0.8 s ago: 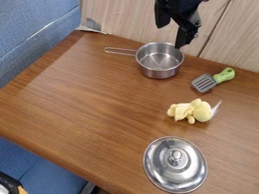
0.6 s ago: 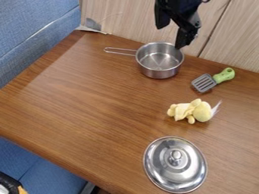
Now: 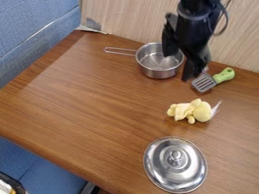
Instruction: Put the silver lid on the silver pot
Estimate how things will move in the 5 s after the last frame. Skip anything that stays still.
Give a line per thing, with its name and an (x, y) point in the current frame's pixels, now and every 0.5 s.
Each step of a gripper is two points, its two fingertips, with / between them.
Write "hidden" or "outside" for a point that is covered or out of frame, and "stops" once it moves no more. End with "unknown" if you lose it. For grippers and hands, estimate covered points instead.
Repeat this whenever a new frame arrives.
silver lid: (175, 164) (175, 164) (175, 164) (177, 163) (179, 162) (180, 157) (178, 138) (177, 112) (178, 60) (176, 48) (168, 51)
black robot gripper: (168, 55)/(186, 79) (158, 96)/(174, 125) (150, 128)/(163, 160) (158, 138)/(168, 161) (166, 148)/(173, 162) (172, 152)/(176, 159) (172, 135)/(175, 142) (172, 110)/(175, 117) (174, 59)/(177, 65) (172, 47)/(176, 51) (163, 49)/(168, 54)

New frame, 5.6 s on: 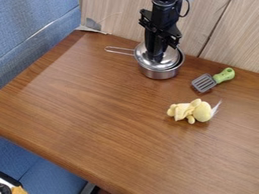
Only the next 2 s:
black robot gripper: (152, 52)/(157, 56) (147, 50)/(161, 59) (145, 45)/(166, 59) (150, 29)/(170, 45) (152, 17)/(172, 34)

